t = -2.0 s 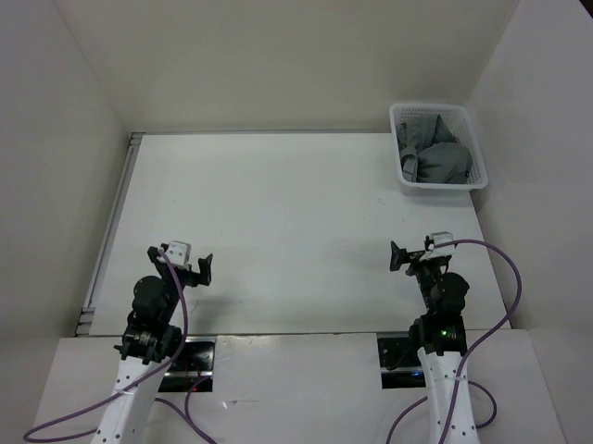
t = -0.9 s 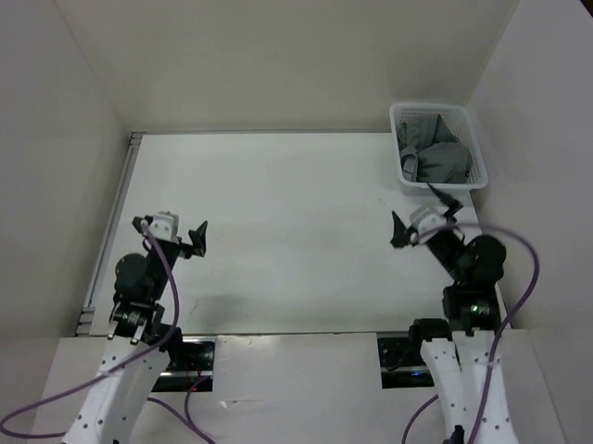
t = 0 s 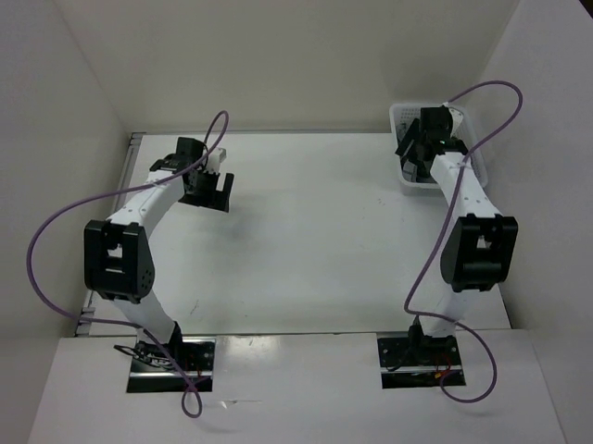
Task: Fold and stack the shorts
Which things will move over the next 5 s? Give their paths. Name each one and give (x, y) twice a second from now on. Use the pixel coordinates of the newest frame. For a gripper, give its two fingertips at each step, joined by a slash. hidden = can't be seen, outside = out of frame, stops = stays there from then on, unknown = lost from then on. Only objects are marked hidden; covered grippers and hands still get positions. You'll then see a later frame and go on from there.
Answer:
grey shorts: (434, 152) (434, 152) (434, 152) (433, 151) (427, 150) (414, 141) (325, 161) (273, 215) (268, 221) stops
robot's left gripper: (201, 204)/(228, 210) (220, 197)/(245, 203) (231, 198)/(255, 205) (238, 193)/(262, 201) (244, 177)/(268, 187) (236, 151)/(263, 162) (190, 145)/(222, 153) (183, 164)/(214, 170) (204, 189)/(231, 195) (236, 153)/(259, 159) (259, 180)/(260, 181)
robot's right gripper: (404, 153)/(428, 166) (445, 156)/(467, 173) (424, 166)/(439, 175) (426, 163)/(426, 163) (438, 129)/(438, 129) (435, 72)/(435, 72) (339, 76)/(339, 76) (286, 181)/(308, 169) (317, 221)/(340, 212) (310, 251)/(330, 239) (318, 243)/(318, 243)

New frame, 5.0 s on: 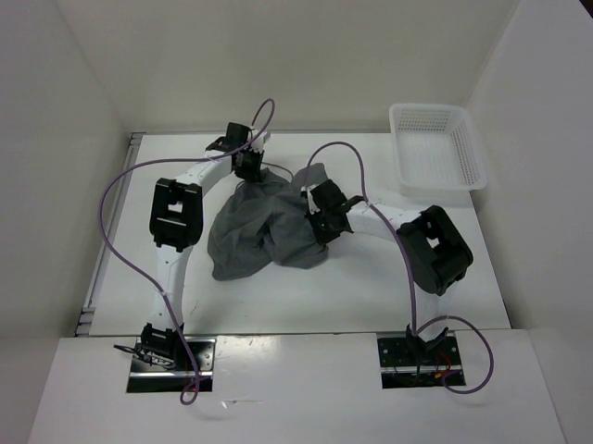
grey shorts: (268, 222) (264, 200) (263, 192) (263, 192) (263, 192) (260, 189) (251, 185) (259, 187) (259, 152) (269, 168) (275, 147)
robot's left gripper: (259, 180)/(259, 180) (200, 189)/(209, 189) (188, 204)/(211, 205) (189, 187)/(213, 188) (210, 197)/(213, 197) (194, 168)/(194, 168) (186, 175)/(186, 175) (177, 167)/(177, 167) (139, 113)/(139, 113) (164, 133)/(164, 133) (176, 80)/(176, 80)
robot's right gripper: (320, 241)/(320, 241) (324, 148)/(345, 143) (319, 203)/(340, 199) (299, 260)/(317, 257) (295, 251)/(306, 251) (318, 176)/(318, 176) (343, 191)/(343, 191) (343, 173)/(343, 173) (365, 98)/(365, 98) (369, 115)/(369, 115) (354, 73)/(354, 73)

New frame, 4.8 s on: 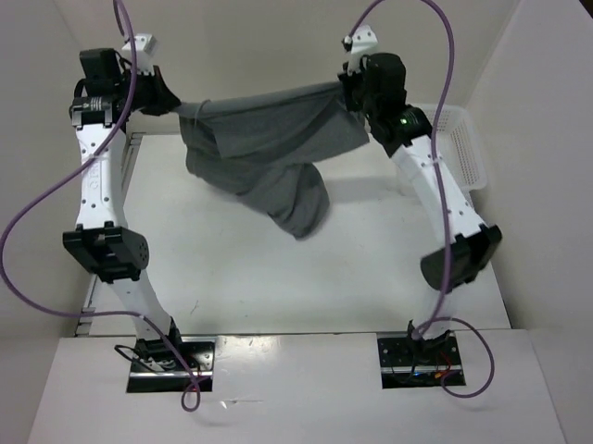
grey shorts: (272, 148) (280, 143) (280, 201) (283, 226) (280, 241) (280, 241) (280, 241) (280, 241) (282, 240) (285, 242) (288, 245)
robot's left gripper: (178, 100)/(178, 100) (196, 137)/(196, 137) (210, 226)/(210, 226) (205, 260)/(213, 261) (195, 266)/(218, 272) (188, 194)/(213, 197) (201, 189)/(223, 190) (219, 198)/(225, 199) (219, 191)/(219, 191) (230, 188)/(230, 188) (237, 195)/(237, 195)
robot's right gripper: (351, 84)/(351, 84) (365, 137)/(365, 137) (363, 235)/(363, 235) (364, 266)/(367, 258) (348, 258)/(359, 237) (319, 192)/(336, 181) (317, 176)/(335, 170) (324, 180)/(325, 180) (345, 181)/(345, 181) (348, 209)/(367, 201) (314, 179)/(326, 176)

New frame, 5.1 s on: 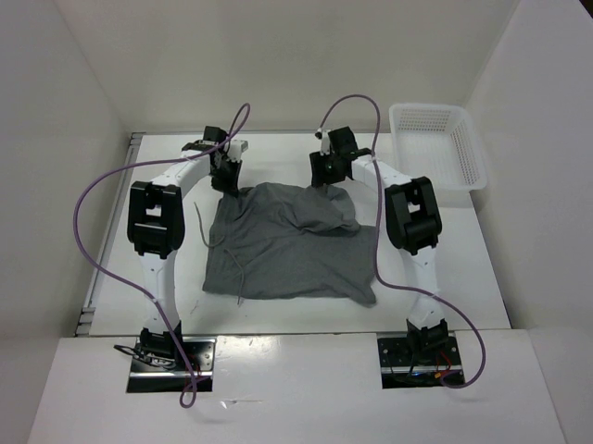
grey shorts: (288, 245) (288, 245) (288, 239) (286, 230) (284, 226) (283, 225) (283, 226) (285, 233) stops
robot's left gripper: (237, 196)/(237, 196) (237, 197)/(237, 197) (232, 193)/(232, 193) (223, 176)/(223, 176) (224, 174)/(224, 174) (222, 180)/(222, 180) (222, 182)/(222, 182) (222, 183)/(222, 183) (216, 182)/(235, 185) (211, 178)/(233, 181) (207, 188)/(226, 189)
robot's right gripper: (312, 184)/(324, 181) (309, 189)/(316, 188) (314, 178)/(314, 178) (348, 152)/(348, 152) (344, 165)/(358, 164) (351, 195)/(359, 194) (342, 195)/(349, 194) (360, 208)/(360, 208) (351, 213)/(368, 210) (319, 147)/(339, 143) (325, 175)/(344, 173)

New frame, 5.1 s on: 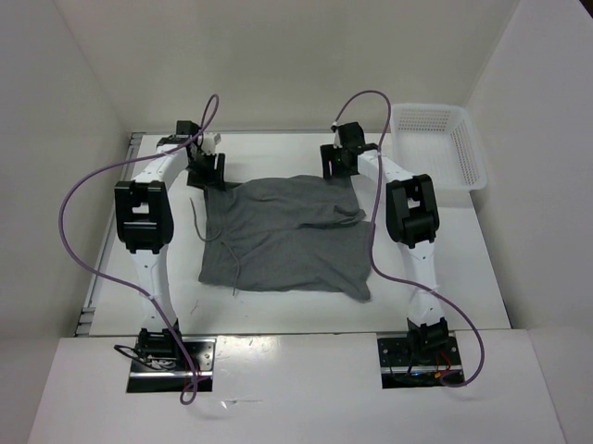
grey shorts: (285, 236) (285, 237) (282, 230) (283, 231) (283, 231) (283, 231) (283, 233) (283, 241) (283, 251) (282, 256) (279, 265)
robot's left gripper: (208, 189)/(225, 190) (221, 196)/(221, 196) (223, 174)/(223, 174) (229, 191)/(229, 191) (229, 192)/(229, 192) (227, 192)/(227, 192) (225, 186)/(225, 186) (218, 193)/(218, 193) (221, 237)/(223, 238) (217, 242)/(218, 243) (210, 276)/(213, 277)
robot's right gripper: (325, 177)/(343, 175) (336, 177)/(336, 177) (340, 143)/(340, 143) (337, 166)/(358, 166) (330, 179)/(344, 182) (339, 178)/(345, 180) (344, 167)/(344, 167) (359, 194)/(359, 194) (358, 245)/(358, 245) (362, 243)/(362, 243) (364, 283)/(368, 258)

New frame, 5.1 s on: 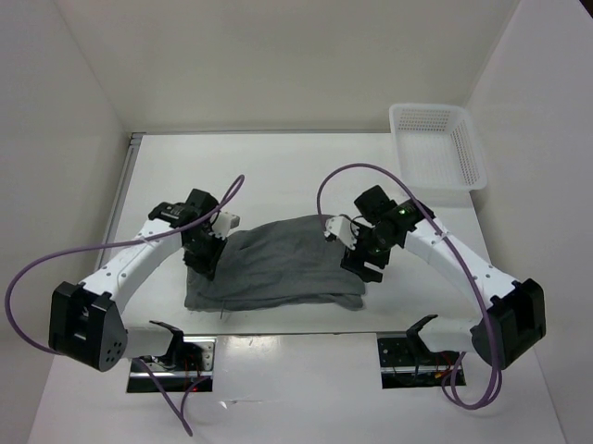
grey shorts: (279, 266) (279, 266) (279, 265) (279, 259) (279, 215) stops
robot's left gripper: (210, 277)/(213, 278) (191, 281)/(212, 290) (181, 237)/(207, 239) (205, 246)/(206, 246) (204, 191)/(225, 193) (194, 185)/(218, 188) (199, 210)/(213, 211) (197, 219)/(213, 220) (206, 221)/(213, 221) (212, 223)/(212, 223) (203, 207)/(203, 207)
robot's right gripper: (364, 281)/(369, 256) (336, 243)/(357, 229) (337, 236)/(361, 234) (343, 232)/(343, 232) (328, 185)/(349, 184) (334, 197)/(352, 195) (337, 209)/(351, 207) (339, 209)/(351, 207) (343, 206)/(351, 204) (350, 214)/(350, 214) (364, 193)/(364, 193)

